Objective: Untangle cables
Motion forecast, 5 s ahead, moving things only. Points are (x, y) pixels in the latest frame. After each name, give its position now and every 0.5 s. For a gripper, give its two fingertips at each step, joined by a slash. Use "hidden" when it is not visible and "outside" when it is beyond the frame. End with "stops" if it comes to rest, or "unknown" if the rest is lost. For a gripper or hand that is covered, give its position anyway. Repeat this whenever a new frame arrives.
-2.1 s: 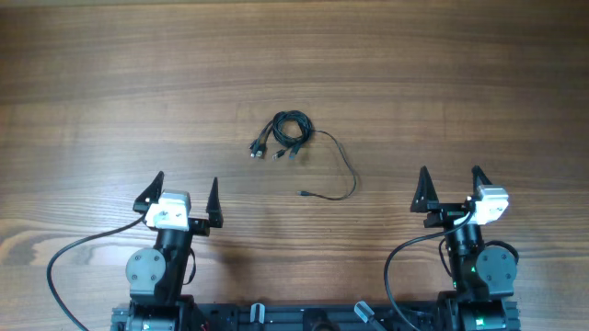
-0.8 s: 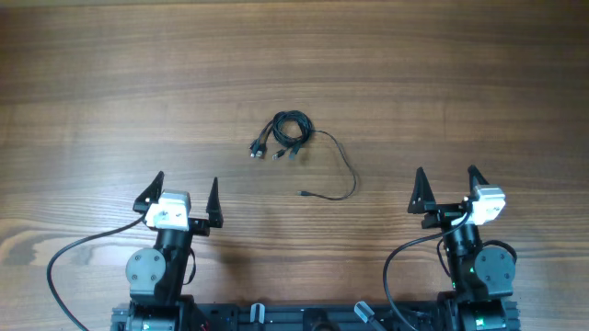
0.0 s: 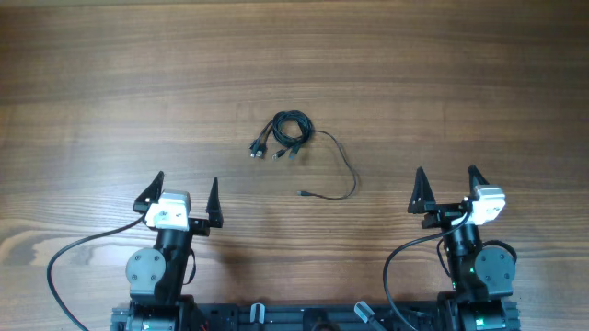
robot's left gripper: (163, 172)/(214, 178) (163, 172)/(214, 179) (152, 166)/(205, 171) (157, 134)/(212, 141) (226, 140)/(236, 139) (235, 147)/(236, 147) (236, 158)/(272, 149) (242, 161)/(282, 152) (243, 150)/(283, 141) (244, 145)/(284, 137) (266, 111)/(271, 110)

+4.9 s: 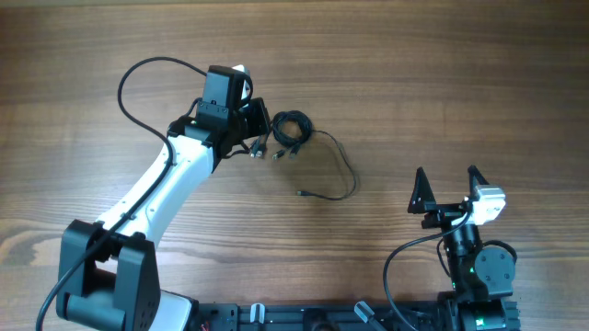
tangled black cables: (296, 140) (296, 140) (296, 140) (297, 141) (301, 145) (297, 150) (286, 154) stops
robot's left gripper: (262, 116)/(263, 116) (279, 160)/(279, 160) (271, 117)/(287, 112) (272, 153)/(272, 153) (309, 115)/(325, 115) (296, 161)/(314, 163) (282, 147)/(312, 152) (291, 115)/(291, 115) (305, 138)/(319, 139) (308, 140)/(331, 142) (304, 142)/(320, 144)

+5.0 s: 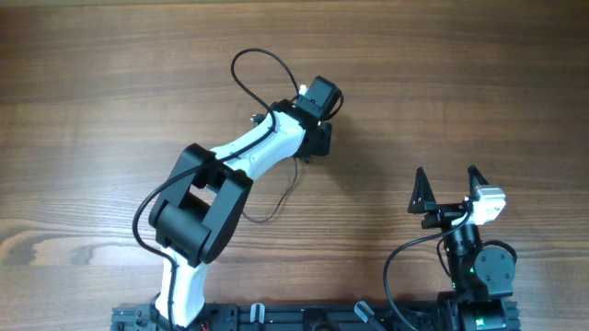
tangled black cables: (286, 150) (283, 147) (286, 97) (330, 122) (351, 134) (342, 128) (350, 131) (351, 132) (352, 133) (354, 134) (359, 131)
robot's left gripper: (304, 142)/(320, 144) (310, 131)/(310, 131) (286, 93)/(286, 93) (337, 127)/(337, 127) (349, 137)/(349, 137) (341, 128)/(341, 129) (346, 132)/(346, 133) (351, 137)/(351, 137) (352, 138)/(352, 138) (354, 137)/(354, 137) (360, 143)/(360, 143)
robot's right gripper: (421, 169)/(469, 167) (421, 169)/(469, 167) (406, 175)/(437, 170) (369, 138)/(390, 120) (359, 122)/(361, 121) (354, 138)/(354, 134) (369, 126)/(371, 122) (367, 129)/(368, 124) (354, 137)/(355, 132) (356, 127)/(358, 123) (359, 119)/(360, 119)

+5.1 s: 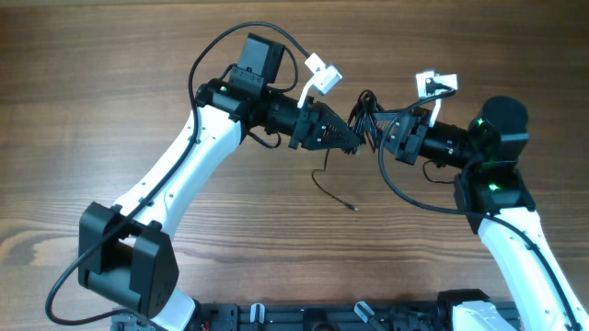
tangled black cables: (361, 131) (332, 130) (308, 143) (323, 164) (321, 153) (281, 131) (267, 127) (272, 127) (277, 129) (282, 131) (302, 146)
robot's left gripper: (359, 143)/(359, 143) (295, 115)/(295, 115) (276, 118)/(278, 118) (269, 122)/(308, 124) (315, 157)/(315, 157) (285, 97)/(314, 103) (242, 110)/(255, 107) (247, 105)/(253, 103) (247, 109)/(251, 108) (258, 107)/(258, 107) (316, 130)/(316, 130)
robot's right gripper: (361, 118)/(361, 118) (359, 129)/(359, 129) (361, 165)/(362, 166) (358, 166)/(375, 180) (360, 175)/(361, 176) (350, 162)/(366, 173) (353, 164)/(363, 172) (353, 164)/(363, 172) (353, 165)/(363, 172) (336, 147)/(345, 151) (330, 143)/(336, 146)

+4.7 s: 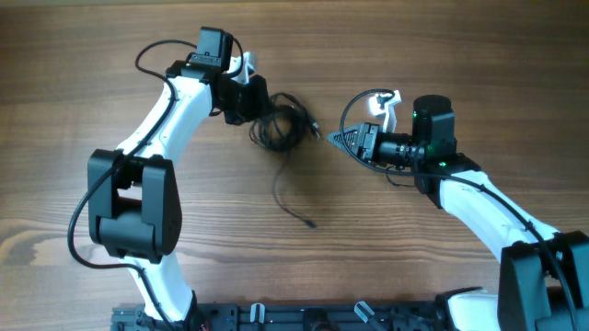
tangled black cables: (283, 131) (311, 154) (321, 153) (325, 154) (327, 158) (330, 163) (333, 168) (334, 172) (334, 176) (321, 180) (282, 175)
robot's left gripper: (276, 109)/(276, 109) (322, 133)/(322, 133) (326, 135)/(327, 135) (329, 138)/(329, 138) (303, 140)/(318, 128) (198, 138)/(230, 117) (206, 144)/(241, 125) (212, 143)/(246, 124) (212, 143)/(246, 124) (236, 135)/(266, 118) (257, 133)/(273, 113)
robot's right gripper: (330, 138)/(337, 142) (328, 150)/(335, 152) (334, 144)/(341, 144) (330, 150)/(340, 147) (334, 151)/(345, 148) (294, 169)/(310, 158) (301, 161)/(307, 156) (290, 178)/(298, 170) (303, 188)/(313, 176) (284, 196)/(284, 195) (272, 99)/(272, 99)

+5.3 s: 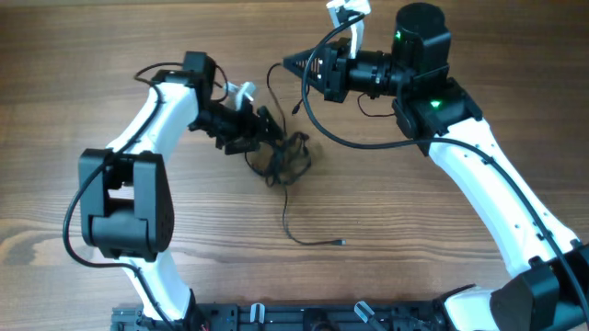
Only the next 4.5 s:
tangled black cables: (286, 161) (292, 153) (282, 141) (273, 129) (272, 135) (273, 141) (279, 140) (285, 137) (290, 133) (299, 135)
robot's left gripper: (262, 148)/(284, 138) (265, 150)/(266, 150) (227, 66)/(228, 66) (228, 87)/(228, 86) (250, 114)/(250, 114) (250, 114)/(252, 109) (214, 121)/(246, 98) (255, 104)/(281, 96) (216, 107)/(216, 107) (119, 106)/(119, 106)
robot's right gripper: (285, 60)/(285, 60) (350, 56)/(350, 56) (427, 65)/(427, 65) (383, 88)/(401, 84) (279, 147)/(288, 123) (282, 142)/(282, 142) (282, 143)/(282, 143) (271, 151)/(272, 151) (315, 143)/(315, 143) (453, 120)/(456, 121)

